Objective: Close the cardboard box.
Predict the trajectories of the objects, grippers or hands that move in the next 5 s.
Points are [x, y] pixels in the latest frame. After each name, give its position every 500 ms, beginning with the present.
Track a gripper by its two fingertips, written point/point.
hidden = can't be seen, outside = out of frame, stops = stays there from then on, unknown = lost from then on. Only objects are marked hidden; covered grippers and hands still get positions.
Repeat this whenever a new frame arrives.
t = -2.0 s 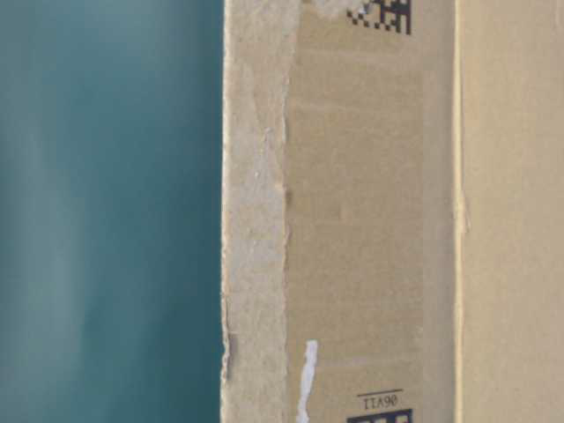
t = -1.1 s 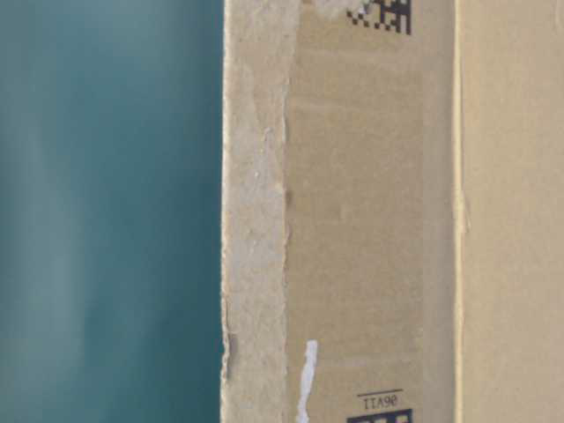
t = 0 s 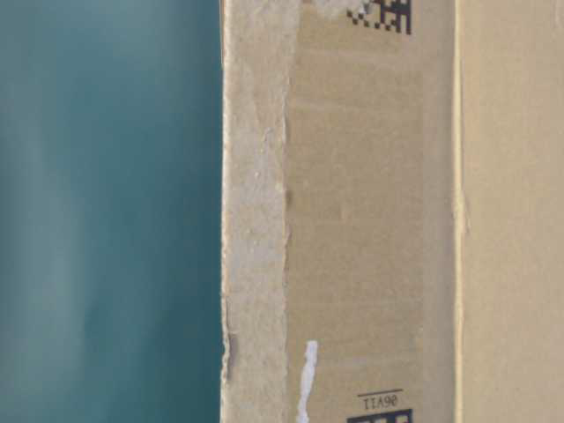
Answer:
left gripper: outside outside [323, 330]/[323, 330] [319, 264]/[319, 264] [324, 182]/[323, 182] [350, 170]/[345, 168] stops
right gripper: outside [304, 75]/[304, 75] [352, 110]/[352, 110] [352, 110]/[352, 110] [352, 110]/[352, 110] [340, 105]/[341, 104] [276, 77]/[280, 74] outside outside outside [307, 15]/[318, 12]

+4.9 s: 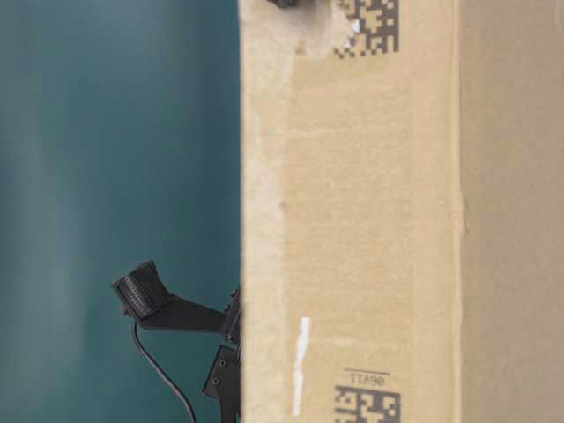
cardboard box: [425, 211] [439, 213] [436, 213] [434, 213] [432, 213] [432, 213] [425, 213] [433, 213] [453, 213] [458, 213] [458, 213]
left gripper: [351, 173]/[345, 170] [351, 173]/[345, 170] [307, 192]/[301, 189] [263, 212]/[257, 208] [246, 232]/[240, 228] [287, 237]/[282, 233] [276, 224]/[270, 221] [298, 202]/[293, 198] [352, 202]/[348, 197] [370, 207]/[364, 201] [375, 211]/[367, 204]
right gripper: [282, 7]/[293, 4] [393, 45]/[407, 40] [393, 47]/[407, 41] [394, 49]/[408, 43] [394, 50]/[408, 44] [394, 50]/[408, 44] [393, 52]/[407, 46] [391, 54]/[406, 48] [385, 60]/[399, 54] [378, 70]/[392, 64] [372, 81]/[384, 76]

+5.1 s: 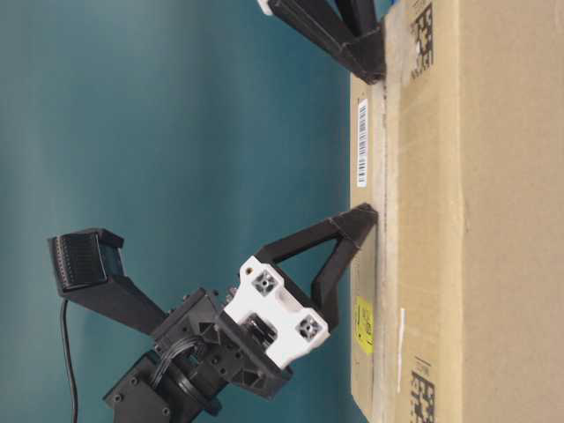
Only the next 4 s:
left gripper: [376, 212]/[368, 204] [368, 229]/[355, 220] [324, 290]/[310, 280] [367, 361]/[348, 353] [375, 365]/[359, 357] [384, 368]/[369, 361] [388, 368]/[373, 361] stops

